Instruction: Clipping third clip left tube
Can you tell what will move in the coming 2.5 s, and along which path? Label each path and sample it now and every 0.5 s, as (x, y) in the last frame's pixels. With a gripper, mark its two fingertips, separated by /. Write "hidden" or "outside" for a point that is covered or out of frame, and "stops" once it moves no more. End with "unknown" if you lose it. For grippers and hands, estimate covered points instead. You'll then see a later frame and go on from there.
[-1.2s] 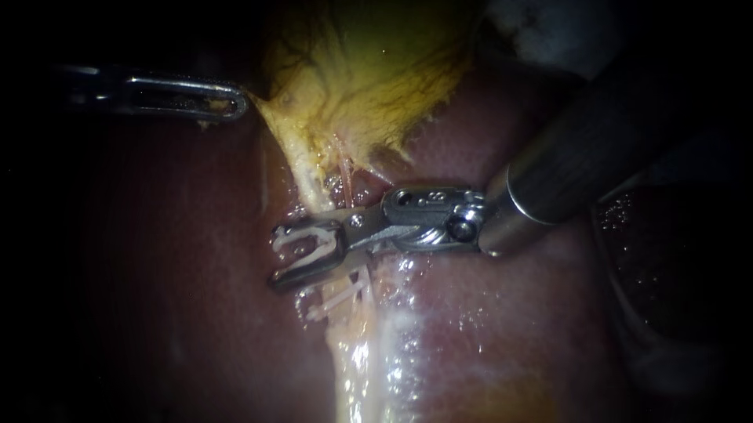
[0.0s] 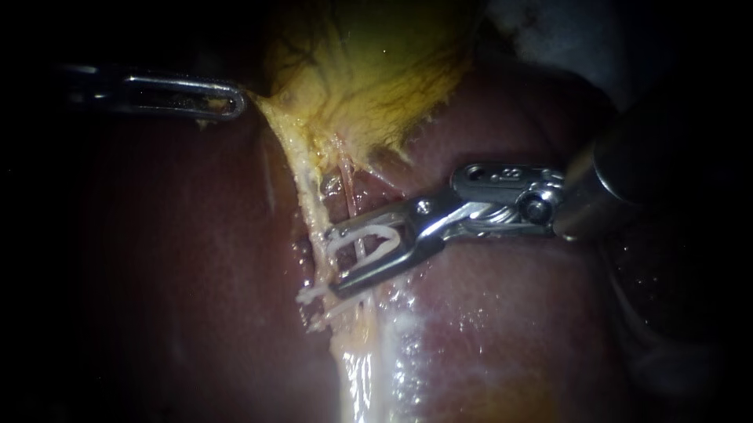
white surgical clip: (365, 248) (367, 251) (346, 250) (320, 248) (315, 230) (307, 233)
right gripper: (325, 234)/(331, 291) (333, 240)/(338, 288) (310, 241)/(317, 285) (279, 241)/(288, 281) (272, 226)/(278, 255) (265, 237)/(264, 250)

